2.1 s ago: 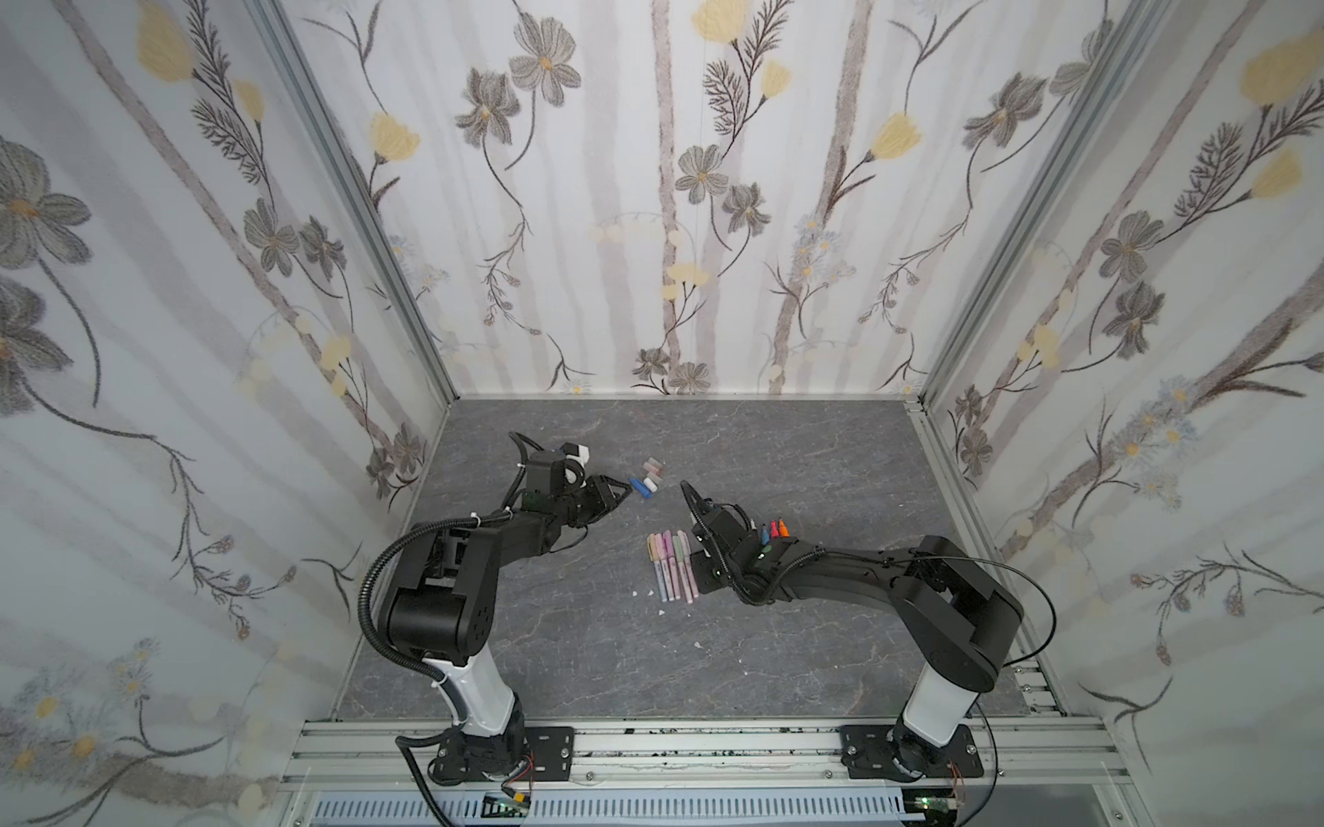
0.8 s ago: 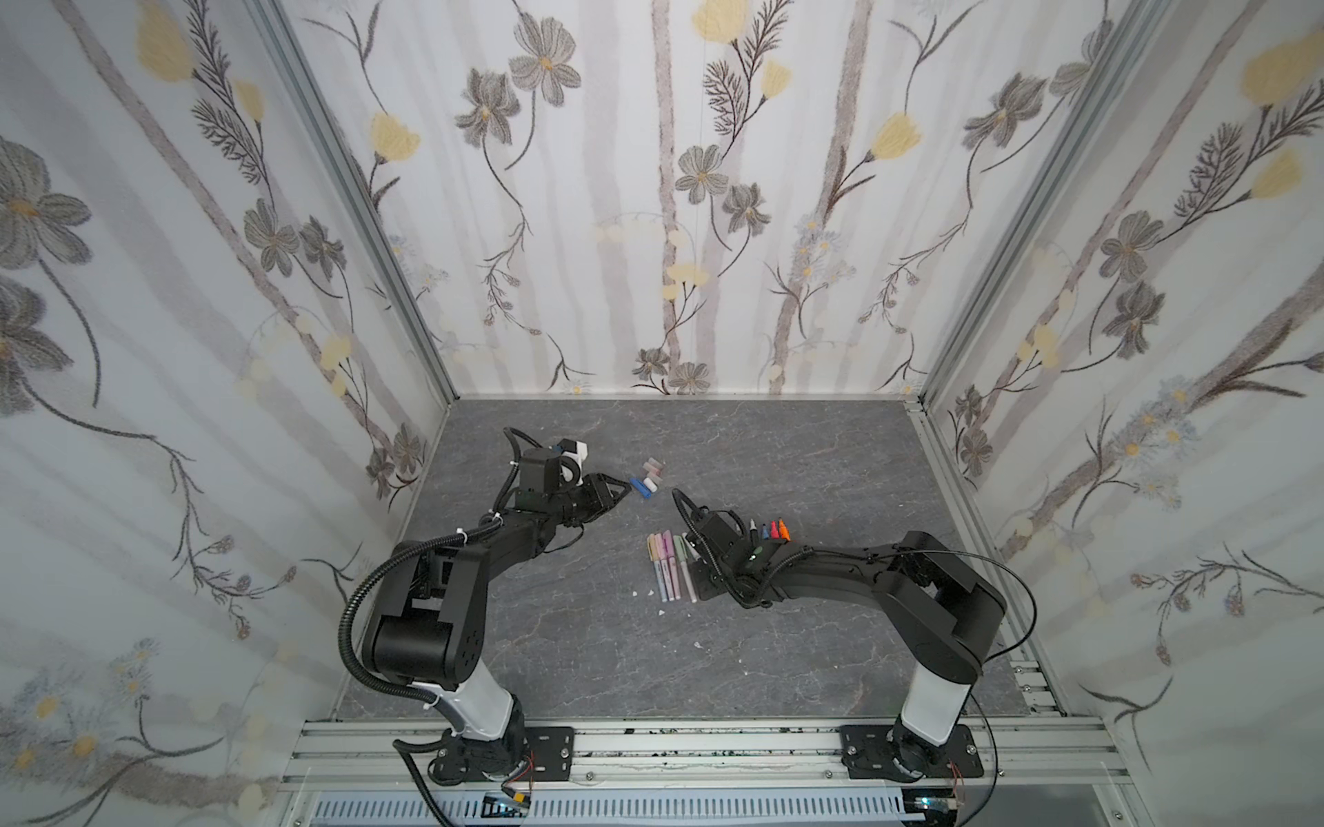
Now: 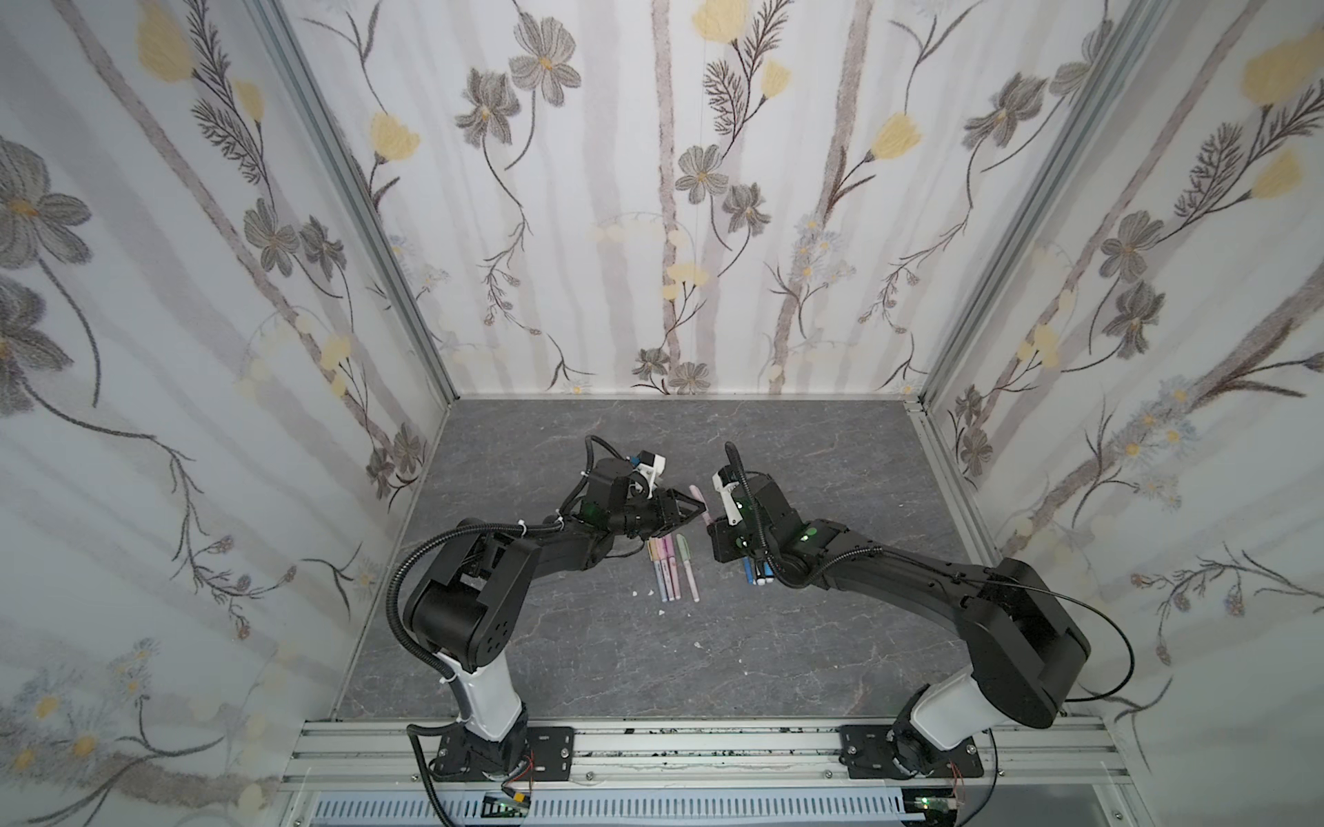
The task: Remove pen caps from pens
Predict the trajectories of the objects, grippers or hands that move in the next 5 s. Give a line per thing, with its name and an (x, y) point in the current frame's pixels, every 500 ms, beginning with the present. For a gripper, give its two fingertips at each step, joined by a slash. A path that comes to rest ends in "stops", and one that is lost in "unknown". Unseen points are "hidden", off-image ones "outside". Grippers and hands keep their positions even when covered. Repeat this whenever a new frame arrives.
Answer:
peach pen: (710, 521) (708, 521) (706, 521) (705, 518) (710, 531) (719, 555) (724, 558) hidden (730, 560) hidden hidden
lilac pen cap: (695, 494) (695, 494) (695, 496) (695, 495) (684, 485) (650, 485) (621, 504) (617, 508) (623, 512) (628, 508) (633, 502)
robot's left gripper: (694, 514)/(704, 507) (701, 501)/(709, 496) (705, 502)/(706, 501) (704, 500)/(706, 499) (700, 478)/(702, 477) (657, 481)/(659, 480) (621, 501)/(623, 500) (622, 504)/(623, 503) (627, 510)/(628, 509) (631, 500)/(637, 494) (630, 501)/(638, 493)
robot's right gripper: (710, 527)/(712, 527) (706, 528)/(708, 527) (706, 530)/(709, 529) (699, 529)/(700, 529) (704, 537)/(707, 536) (711, 557)/(713, 556) (725, 559)/(727, 558) (728, 552)/(737, 550) (728, 535)/(738, 533) (737, 528)/(747, 527) (739, 530)/(749, 529)

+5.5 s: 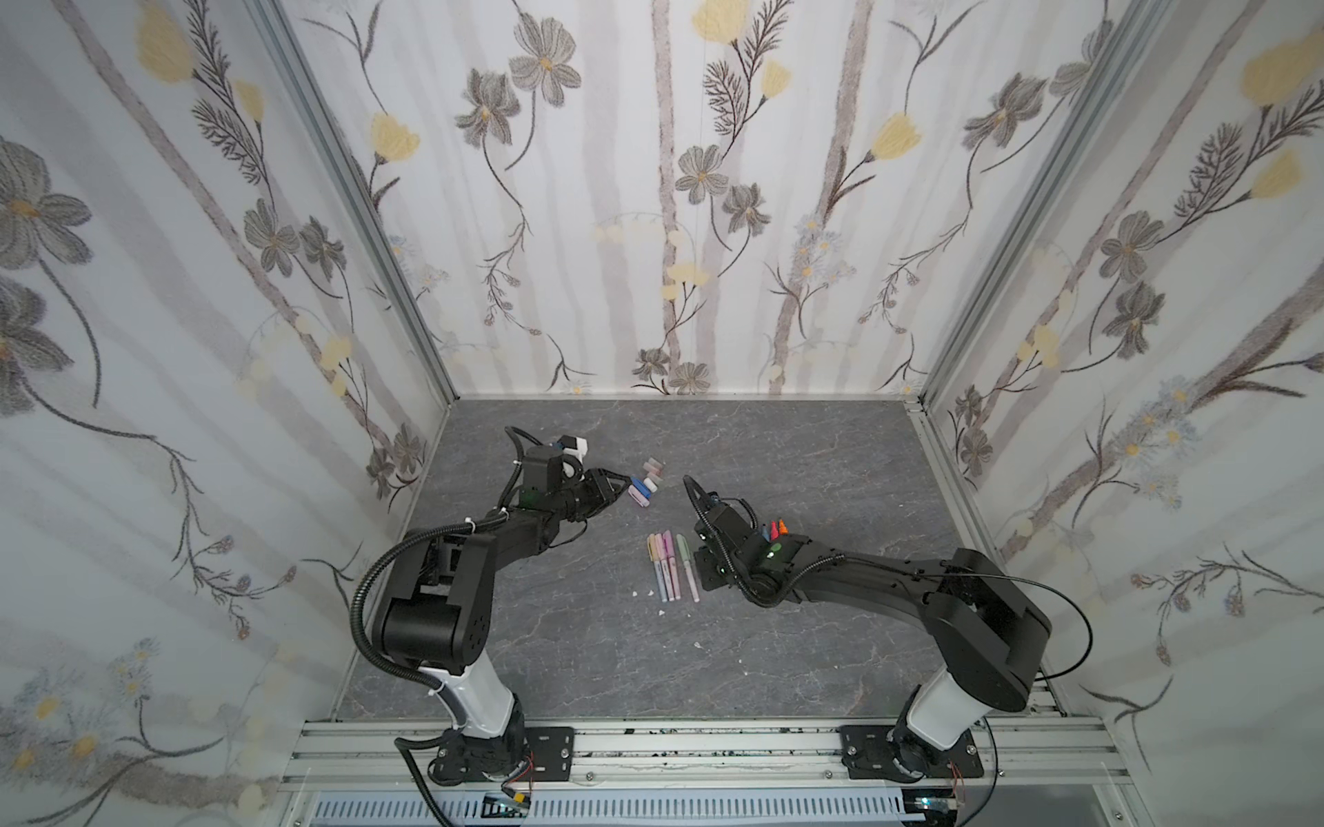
pale green pen: (689, 571) (689, 571) hidden hidden (707, 550) (702, 528) (700, 523) (699, 522) (698, 520) (697, 519) (689, 548)
green pen cap: (681, 544) (681, 544) (681, 544) (681, 544) (695, 525) (690, 503) (688, 498) (687, 497) (685, 494) (683, 490) (658, 459)
robot's left gripper: (622, 488)/(630, 481) (616, 498)/(626, 492) (615, 500)/(625, 494) (618, 500)/(628, 493) (643, 513)/(653, 507) (677, 511)/(686, 505) (685, 508)/(694, 503) (690, 504)/(692, 503) (691, 502)/(692, 501) (687, 497)/(688, 496) (665, 465)/(666, 464)
robot's right gripper: (701, 554)/(710, 551) (686, 564)/(696, 561) (682, 572)/(691, 568) (689, 569)/(692, 568) (708, 544)/(710, 544) (698, 528)/(700, 528) (692, 526)/(694, 525) (691, 525)/(693, 525) (687, 525)/(693, 523) (687, 523)/(689, 522) (686, 552)/(687, 552)

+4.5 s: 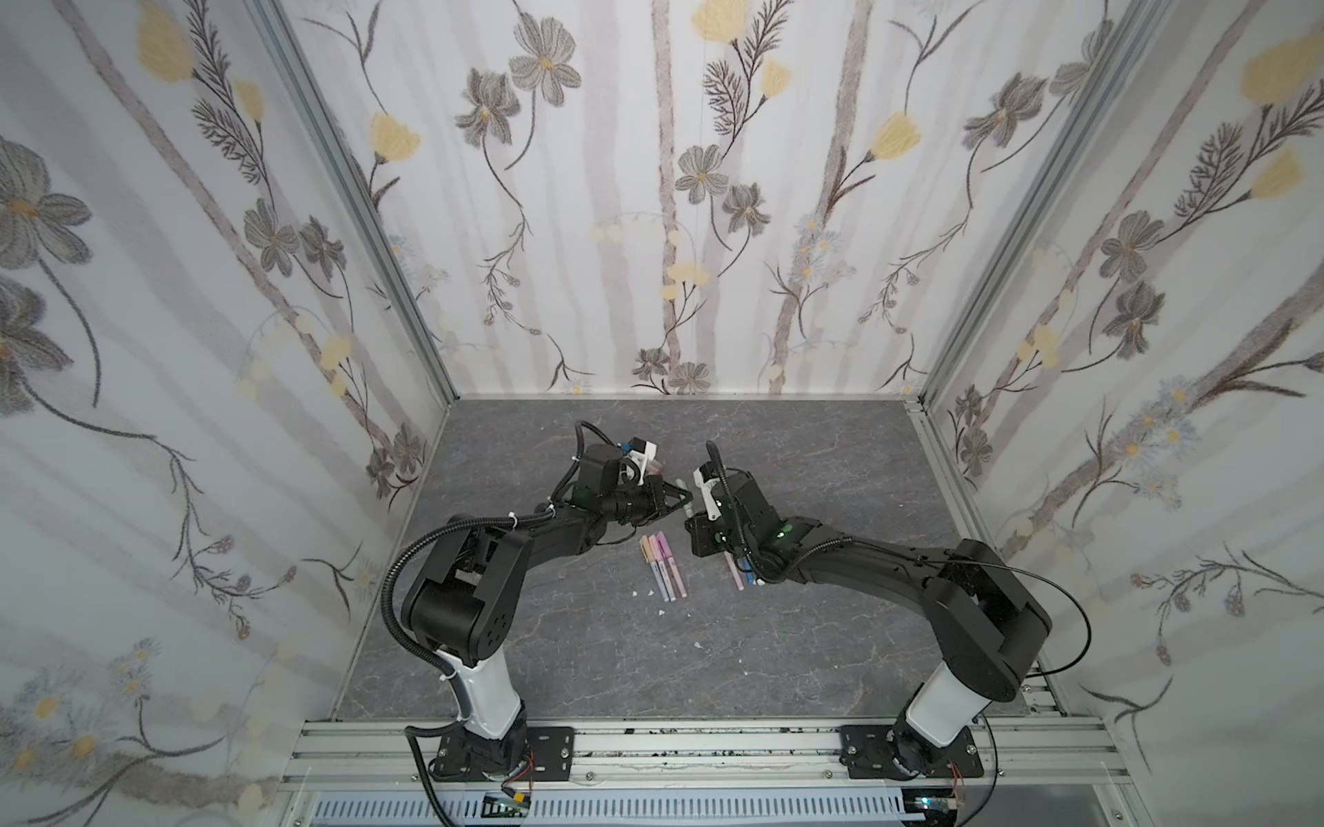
pale green pen: (697, 519) (689, 548) (710, 560) hidden hidden hidden (726, 566) (726, 566) (726, 566) hidden hidden
green pen cap: (683, 490) (658, 459) (623, 486) (616, 502) (621, 511) (621, 511) (624, 513) (629, 513) (637, 504) stops
robot's left gripper: (687, 497)/(688, 496) (664, 465)/(666, 464) (628, 491)/(630, 489) (620, 504)/(622, 503) (621, 510)/(623, 509) (623, 510)/(625, 509) (628, 516)/(629, 514) (632, 510)/(635, 507) (633, 509)/(638, 503) (620, 495)/(626, 490) (613, 504)/(620, 498)
robot's right gripper: (687, 523)/(689, 522) (686, 552)/(687, 552) (706, 561)/(708, 560) (718, 564)/(720, 563) (723, 561)/(728, 560) (720, 553)/(728, 550) (722, 534)/(731, 531) (725, 533)/(735, 531) (724, 535)/(733, 532) (688, 558)/(697, 554) (671, 566)/(680, 562)

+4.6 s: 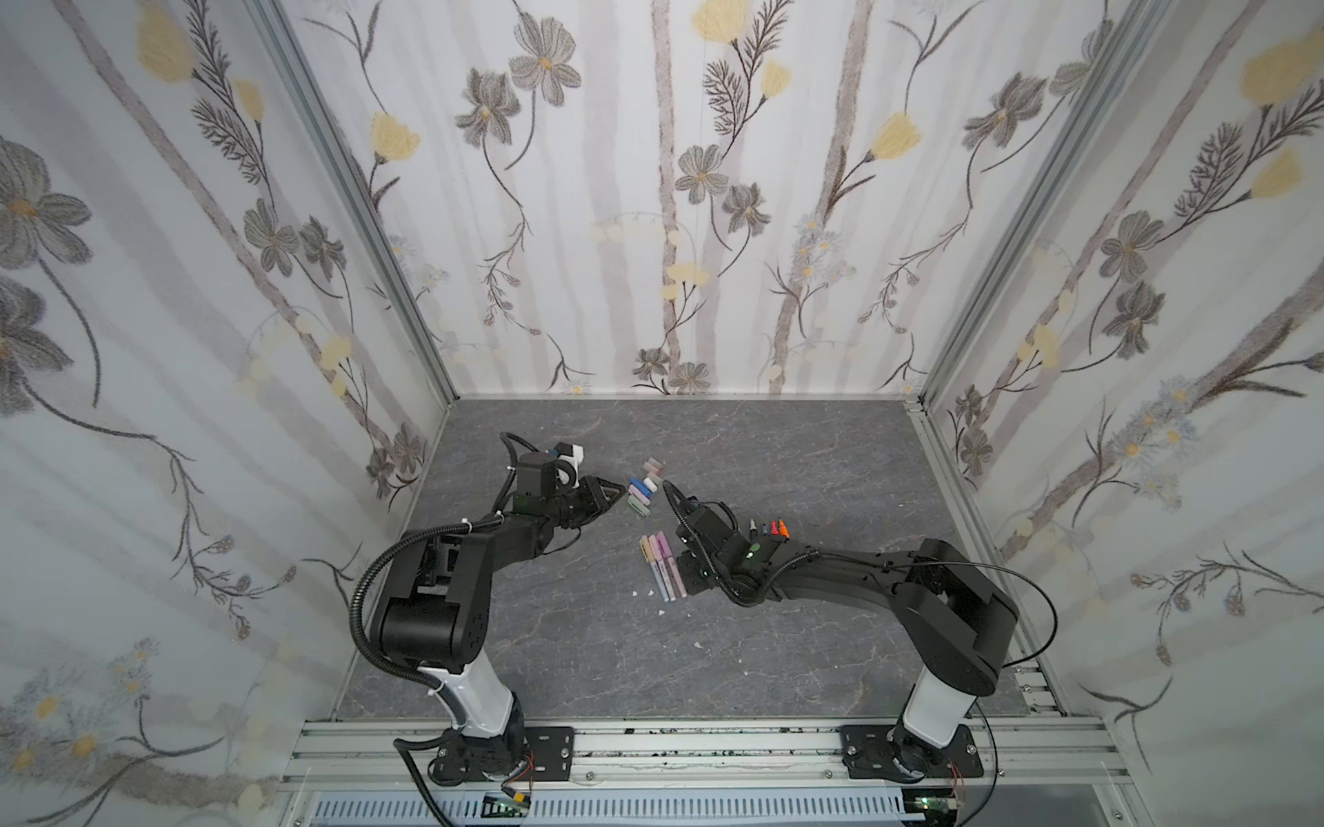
pink pen: (674, 569) (674, 569) (674, 569) (680, 563) (699, 542) stops
bright pink pen cap: (664, 544) (663, 545) (662, 546) (666, 542) (686, 517) (684, 509) (683, 508) (682, 506) (681, 504) (681, 492) (667, 490)
robot's left gripper: (618, 495)/(624, 490) (613, 504)/(620, 498) (612, 503)/(620, 497) (617, 502)/(625, 497) (656, 518)/(664, 513) (678, 515)/(686, 510) (687, 510)/(691, 508) (690, 506)/(692, 505) (690, 506)/(692, 504) (691, 496)/(693, 495) (668, 470)/(670, 468)
robot's right gripper: (684, 559)/(692, 556) (671, 567)/(680, 563) (669, 567)/(677, 564) (682, 563)/(684, 562) (699, 537)/(701, 536) (693, 534)/(695, 533) (690, 534)/(692, 533) (688, 534)/(696, 531) (686, 529)/(687, 528) (690, 525)/(691, 524) (692, 554)/(693, 554)

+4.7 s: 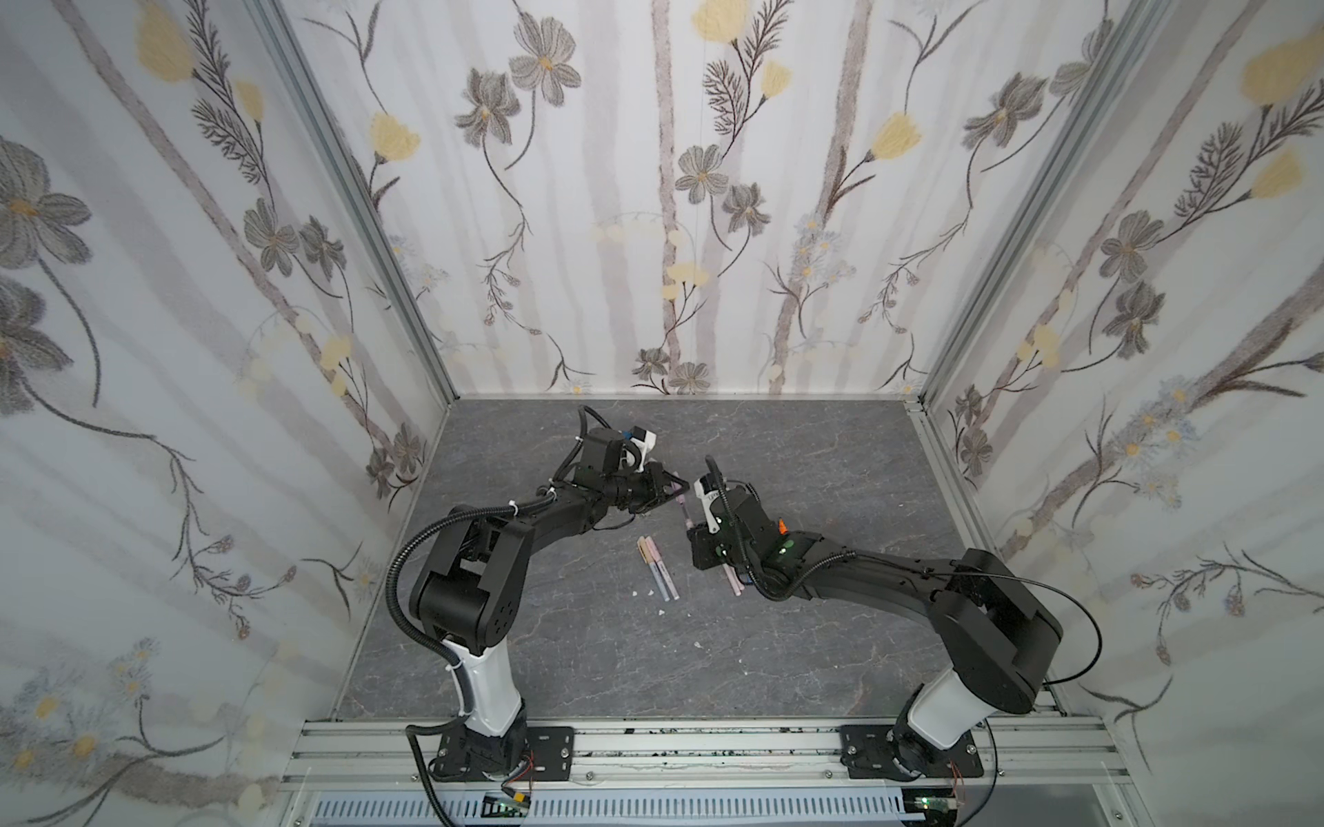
pink pen: (693, 529) (699, 543) (705, 557) hidden (718, 566) (719, 566) (720, 566) hidden hidden hidden hidden
bright pink pen cap: (681, 482) (656, 497) (631, 513) (621, 523) (622, 524) (628, 522) (635, 516) stops
robot's left gripper: (685, 488)/(687, 486) (648, 480)/(650, 478) (625, 506)/(627, 505) (625, 523)/(627, 522) (626, 521)/(628, 519) (630, 522)/(633, 519) (631, 514)/(637, 508) (625, 508)/(631, 503) (613, 498)/(621, 492) stops
robot's right gripper: (688, 532)/(690, 531) (693, 556)/(694, 555) (706, 559)/(707, 559) (714, 562)/(716, 561) (712, 561)/(720, 559) (708, 541)/(717, 539) (711, 538)/(720, 535) (699, 544)/(708, 541) (668, 560)/(676, 556) (660, 565)/(668, 561) (658, 570)/(666, 566)

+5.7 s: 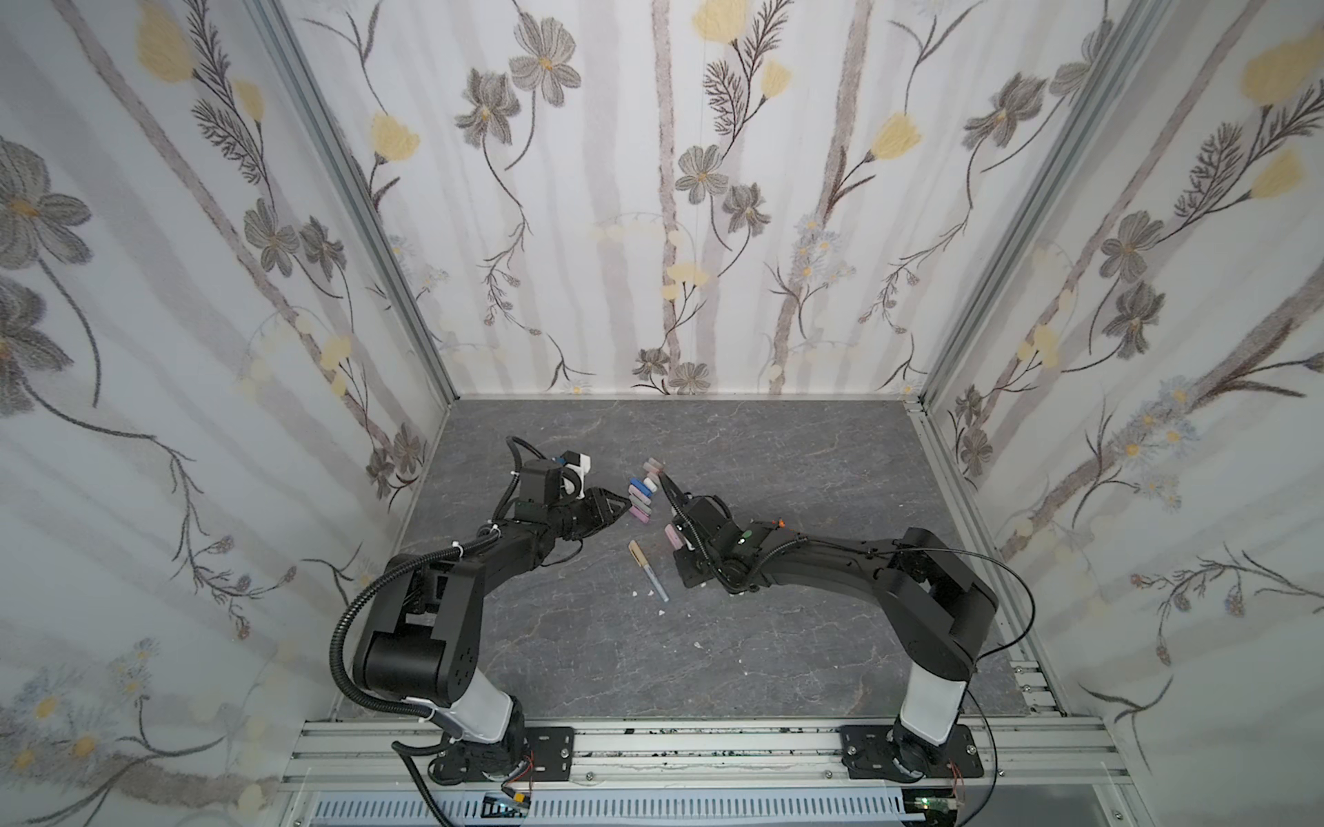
lavender pen: (689, 560) (696, 540) (693, 535) (691, 533) (690, 531) (689, 529) (689, 528) (689, 527) (689, 544) (689, 562) (694, 569)
pale pink pen cap: (674, 538) (682, 516) (678, 512) (676, 510) (675, 508) (675, 506) (676, 503) (676, 500) (666, 485) (656, 469) (635, 480)
robot's left gripper: (623, 509)/(631, 504) (660, 521)/(669, 517) (675, 517)/(685, 512) (683, 515)/(687, 513) (686, 511)/(687, 510) (686, 510)/(688, 509) (686, 506)/(688, 505) (681, 499)/(683, 498) (679, 497)/(680, 496) (659, 456)/(660, 455) (627, 477)/(629, 476)

